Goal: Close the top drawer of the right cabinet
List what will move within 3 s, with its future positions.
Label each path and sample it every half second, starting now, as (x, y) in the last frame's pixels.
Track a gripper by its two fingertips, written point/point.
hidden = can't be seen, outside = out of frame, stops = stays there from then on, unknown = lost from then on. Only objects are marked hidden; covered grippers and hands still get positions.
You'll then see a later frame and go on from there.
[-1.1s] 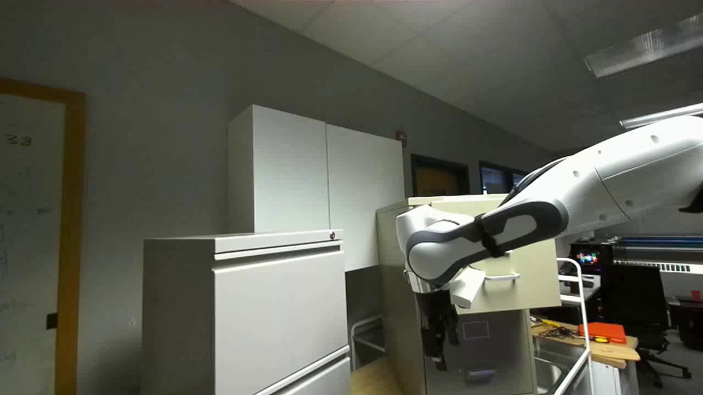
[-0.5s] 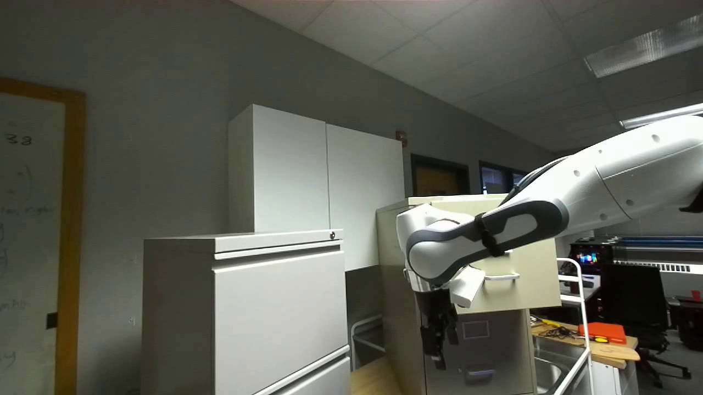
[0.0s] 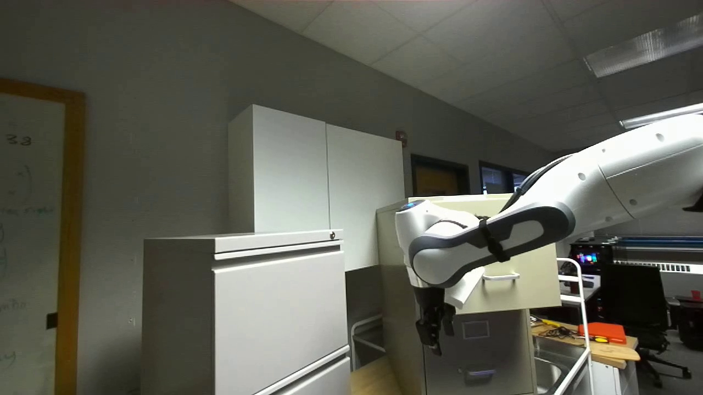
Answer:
beige filing cabinet drawer: (489, 255) (489, 255) (488, 255) (485, 254) (480, 253) (474, 251) (469, 250)
gripper: (451, 335)/(439, 354) (456, 307)/(452, 311) (460, 286)/(459, 286) (456, 285)/(455, 285) (447, 280)/(447, 281) (443, 278)/(442, 278) (438, 275)/(438, 275)

